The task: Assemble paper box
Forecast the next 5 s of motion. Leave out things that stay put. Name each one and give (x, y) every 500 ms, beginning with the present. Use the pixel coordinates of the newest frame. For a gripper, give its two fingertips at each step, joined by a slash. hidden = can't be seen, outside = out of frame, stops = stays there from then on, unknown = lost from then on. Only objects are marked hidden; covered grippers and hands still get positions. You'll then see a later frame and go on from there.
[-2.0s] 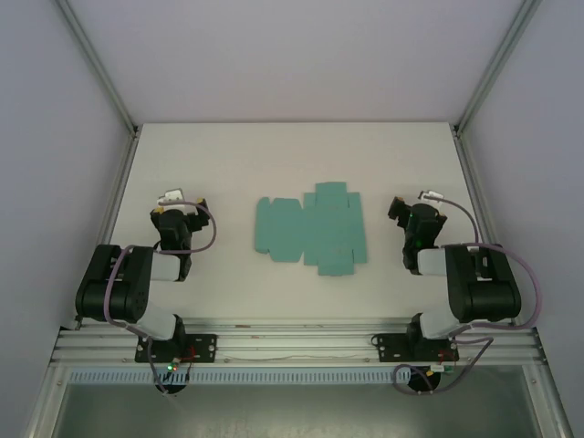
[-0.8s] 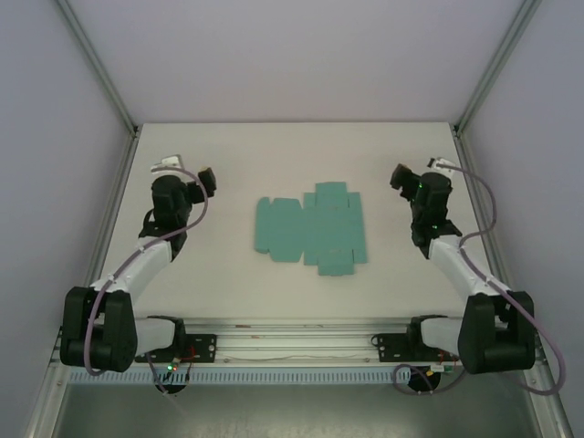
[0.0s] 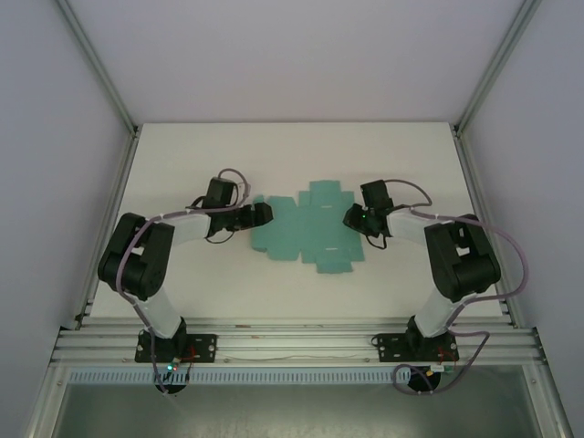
teal paper box: (309, 226) (309, 218) (313, 174) (310, 168) (305, 196) (300, 224) (300, 230) (302, 229) (300, 227) (301, 223) (301, 220)
left gripper: (270, 211)/(268, 218) (275, 207)/(272, 212) (274, 168)/(270, 172) (267, 162)/(263, 166) (272, 171)/(269, 178) (276, 179)/(276, 189) (291, 158)/(290, 169) (299, 164)/(297, 174) (299, 170)/(296, 181) (287, 174)/(285, 184) (276, 180)/(275, 190)
right gripper: (348, 214)/(346, 222) (341, 212)/(342, 216) (360, 175)/(363, 179) (357, 177)/(360, 181) (345, 194)/(348, 199) (333, 212)/(337, 217) (318, 214)/(321, 219) (317, 214)/(320, 218) (317, 213)/(320, 218) (322, 213)/(324, 218) (325, 213)/(328, 217)

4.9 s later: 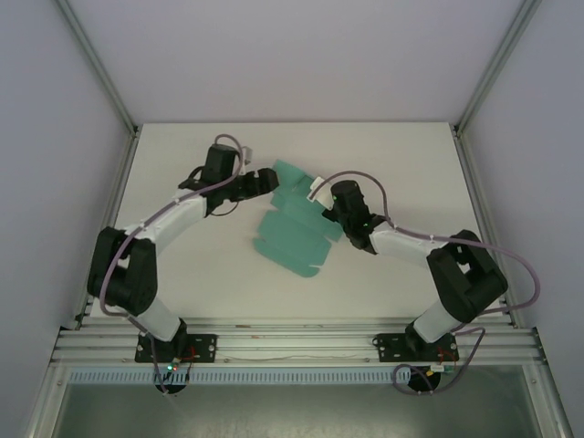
teal paper box: (301, 220) (300, 220) (299, 221) (302, 220) (313, 213) (319, 207) (317, 206) (319, 208) (319, 209) (316, 214) (306, 222)
left gripper: (276, 176)/(276, 186) (276, 198)/(275, 206) (288, 197)/(287, 203) (286, 199)/(284, 203) (272, 184)/(271, 192) (268, 177)/(267, 187) (277, 182)/(277, 190) (286, 193)/(284, 201) (295, 193)/(292, 200) (297, 195)/(295, 200) (295, 201)/(292, 207)
right gripper: (325, 213)/(328, 217) (325, 213)/(328, 217) (324, 213)/(327, 217) (329, 213)/(333, 218) (327, 203)/(331, 207) (326, 192)/(330, 195) (326, 180)/(331, 182) (326, 180)/(331, 181) (326, 181)/(331, 182) (324, 190)/(330, 191) (313, 200)/(319, 208)

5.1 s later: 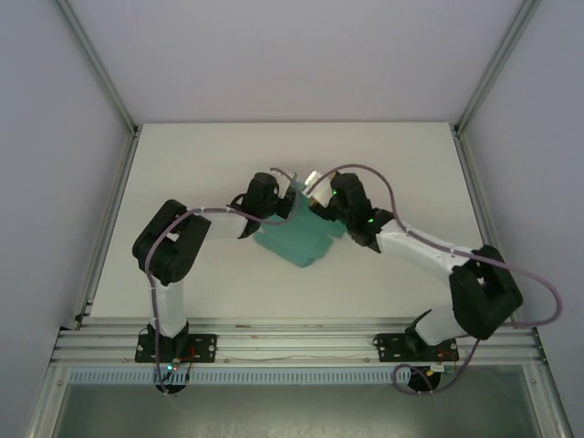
teal paper box: (303, 224) (308, 233) (308, 233) (305, 231) (288, 203) (297, 196) (292, 194) (291, 198) (293, 199) (295, 196) (299, 190)
left gripper: (294, 203)/(291, 208) (297, 214)/(294, 219) (297, 214)/(294, 219) (297, 213)/(294, 217) (271, 193)/(269, 199) (281, 185)/(279, 190) (288, 183)/(287, 187) (281, 186)/(279, 191) stops
right gripper: (310, 203)/(317, 212) (314, 183)/(318, 194) (308, 193)/(313, 203) (308, 192)/(312, 202) (337, 183)/(339, 193) (336, 184)/(338, 194) (329, 186)/(333, 199) (326, 183)/(328, 194) (329, 171)/(331, 182) (326, 165)/(328, 177) (320, 164)/(321, 176)

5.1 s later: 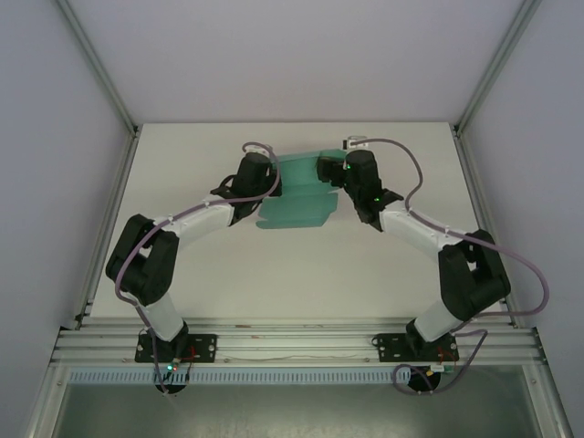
left gripper: (281, 185)/(279, 190) (283, 184)/(281, 188) (284, 184)/(282, 189) (284, 184)/(282, 188) (283, 185)/(282, 189) (283, 187)/(281, 191) (281, 186)/(280, 191) (280, 185)/(278, 189) (284, 185)/(282, 190) (292, 183)/(290, 187) (294, 186)/(293, 191)
right gripper: (318, 163)/(320, 175) (340, 181)/(341, 193) (335, 186)/(336, 198) (321, 182)/(323, 193) (328, 173)/(329, 185) (348, 171)/(350, 183) (338, 183)/(339, 191) (319, 183)/(321, 190) (315, 183)/(316, 189) (310, 163)/(313, 173) (319, 176)/(320, 185)

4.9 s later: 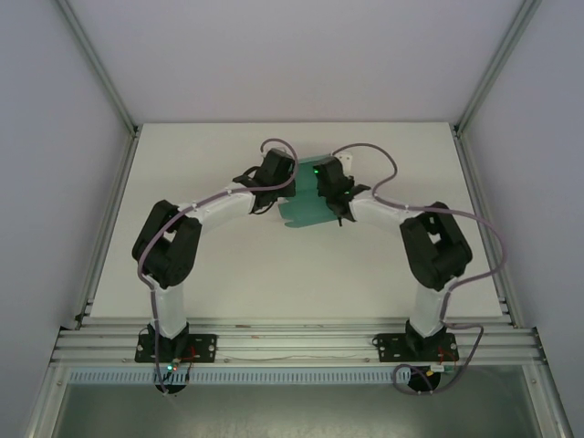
teal paper box: (311, 192) (309, 193) (307, 193) (299, 221) (305, 235) (309, 235) (307, 232) (305, 234) (304, 235) (301, 232) (299, 222)
left gripper: (295, 186)/(293, 191) (293, 185)/(291, 190) (291, 185)/(289, 190) (291, 200)/(287, 204) (303, 221)/(300, 223) (310, 227)/(307, 229) (311, 219)/(305, 222) (312, 197)/(302, 203) (279, 175)/(271, 186) (238, 184)/(238, 196) (235, 183)/(236, 195)
right gripper: (318, 177)/(320, 185) (320, 173)/(321, 182) (313, 172)/(315, 182) (360, 162)/(358, 176) (368, 183)/(365, 196) (372, 189)/(370, 201) (372, 191)/(369, 204) (366, 193)/(364, 206) (335, 204)/(338, 215) (303, 220)/(310, 227) (304, 211)/(310, 217)

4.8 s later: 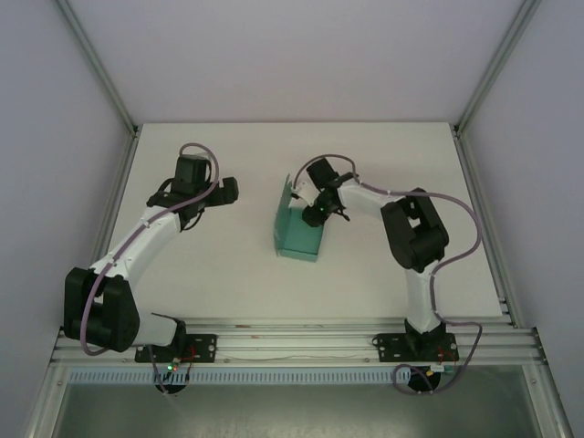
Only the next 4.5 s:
teal paper box: (297, 228) (300, 214) (301, 208) (301, 209) (301, 208) (302, 202) (305, 195) (309, 191) (313, 187) (314, 186)
left gripper: (235, 184)/(235, 196) (235, 180)/(236, 193) (251, 181)/(249, 193) (276, 184)/(269, 195) (273, 188)/(269, 195) (274, 183)/(270, 189) (277, 178)/(273, 185) (281, 176)/(277, 185) (285, 174)/(281, 185) (259, 170)/(259, 182)
right gripper: (306, 218)/(311, 224) (301, 199)/(307, 207) (303, 191)/(309, 202) (308, 189)/(314, 203) (320, 189)/(326, 199) (326, 187)/(331, 195) (330, 183)/(334, 193) (335, 179)/(337, 191) (340, 176)/(341, 188) (333, 194)/(333, 203)

